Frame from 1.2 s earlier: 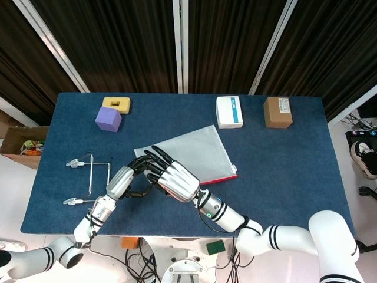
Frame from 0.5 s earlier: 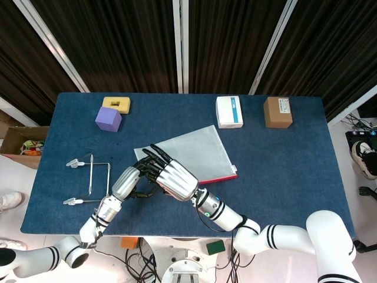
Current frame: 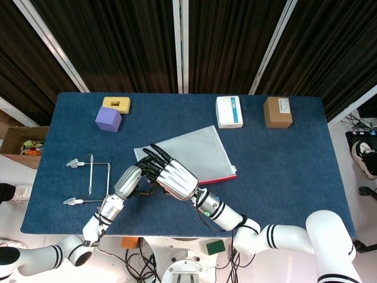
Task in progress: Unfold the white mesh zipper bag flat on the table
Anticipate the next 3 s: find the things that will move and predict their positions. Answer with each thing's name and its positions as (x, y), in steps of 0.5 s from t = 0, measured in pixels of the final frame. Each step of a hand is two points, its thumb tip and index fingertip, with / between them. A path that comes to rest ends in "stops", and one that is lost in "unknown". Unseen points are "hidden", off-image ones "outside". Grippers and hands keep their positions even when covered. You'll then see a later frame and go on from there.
white mesh bag with red zipper: (187, 158) (184, 160) (182, 161) (179, 161) (174, 159) (167, 167) (162, 167)
left robot hand: (157, 186)/(160, 167) (154, 182)/(160, 160) (147, 176)/(156, 157) (137, 169)/(145, 151) (126, 166)/(133, 147) (124, 170)/(126, 147) (77, 180)/(70, 146)
right robot hand: (151, 182)/(143, 169) (159, 180)/(154, 170) (170, 179)/(165, 167) (196, 180)/(191, 167) (241, 179)/(238, 167) (236, 187)/(229, 175) (279, 173)/(276, 143)

